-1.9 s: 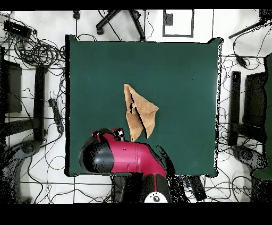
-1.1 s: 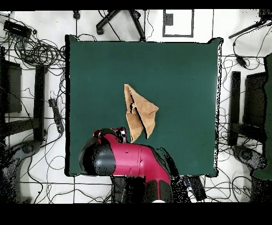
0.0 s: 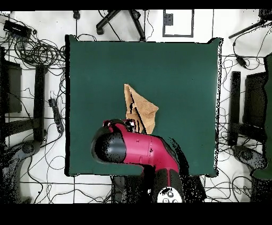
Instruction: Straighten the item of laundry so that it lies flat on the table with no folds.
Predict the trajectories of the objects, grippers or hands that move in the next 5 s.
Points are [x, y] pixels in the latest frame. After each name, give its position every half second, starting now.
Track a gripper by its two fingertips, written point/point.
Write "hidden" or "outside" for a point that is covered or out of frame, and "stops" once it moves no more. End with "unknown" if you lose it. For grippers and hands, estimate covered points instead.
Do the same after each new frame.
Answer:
gripper: [119, 119]/[129, 119] [123, 112]/[133, 112] [127, 109]/[136, 109] [134, 110]/[144, 110] [141, 109]/[150, 110] [147, 110]/[157, 110] [150, 110]/[160, 111] [148, 110]/[158, 111] [144, 110]/[154, 110] [141, 110]/[151, 110] [141, 110]/[150, 111]

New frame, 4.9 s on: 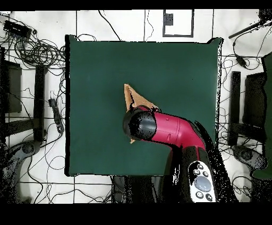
gripper: [141, 110]/[150, 111] [141, 110]/[150, 111] [141, 110]/[150, 111] [141, 111]/[149, 111] [141, 115]/[149, 115] [139, 121]/[148, 122] [139, 125]/[148, 125] [141, 126]/[150, 126] [140, 128]/[149, 128] [142, 129]/[147, 129] [144, 129]/[144, 129]

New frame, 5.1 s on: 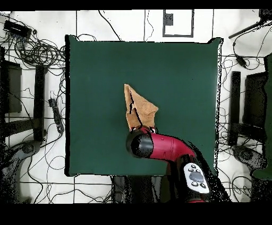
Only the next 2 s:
tan towel: [139, 114] [139, 113] [138, 112] [138, 110] [139, 108]
gripper: [144, 129]/[144, 129] [146, 126]/[146, 126] [146, 121]/[146, 121] [152, 114]/[152, 114] [162, 115]/[162, 115]

